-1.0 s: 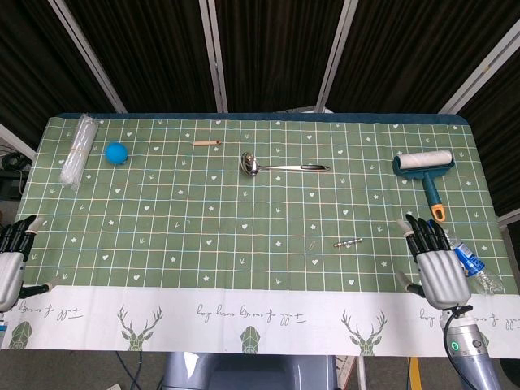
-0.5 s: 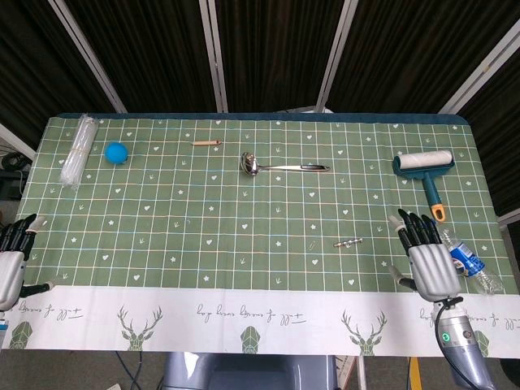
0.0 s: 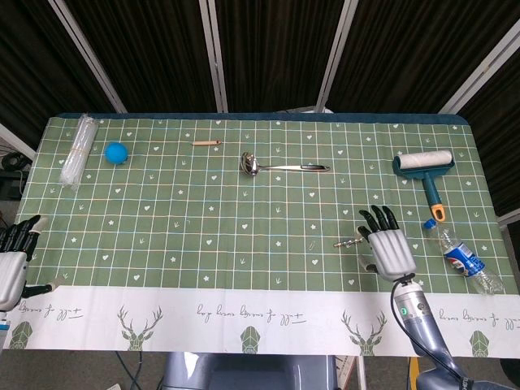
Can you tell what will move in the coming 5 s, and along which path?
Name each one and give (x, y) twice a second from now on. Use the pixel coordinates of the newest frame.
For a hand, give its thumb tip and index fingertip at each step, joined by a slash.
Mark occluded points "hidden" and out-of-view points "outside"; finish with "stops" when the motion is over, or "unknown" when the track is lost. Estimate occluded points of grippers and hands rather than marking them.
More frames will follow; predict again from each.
small silver metal rod: (348, 242) (348, 242) (348, 242) (348, 242) (348, 242) (347, 243) (345, 244) (344, 243) (341, 237) (337, 230) (330, 226)
right robot hand: (360, 256)/(355, 232) (344, 245)/(342, 230) (340, 246)/(337, 234) (338, 247)/(336, 236) (338, 247)/(336, 238) (336, 247)/(333, 239) (334, 248)/(331, 240) (333, 247)/(331, 240) (331, 241)/(328, 234) (327, 234)/(325, 227) (320, 231)/(319, 223)

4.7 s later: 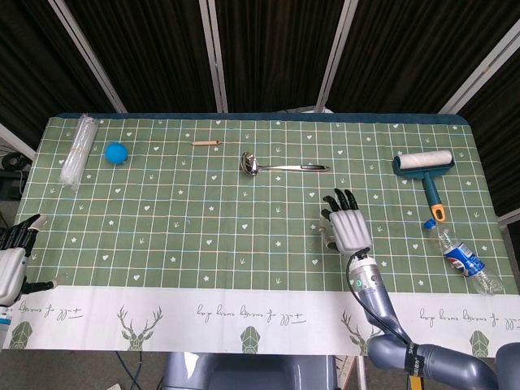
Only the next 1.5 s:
small silver metal rod: (334, 227) (327, 226) (327, 236) (324, 241)
right robot hand: (323, 231)/(323, 223) (318, 231)/(316, 223) (317, 241)/(316, 233) (315, 245)/(314, 238)

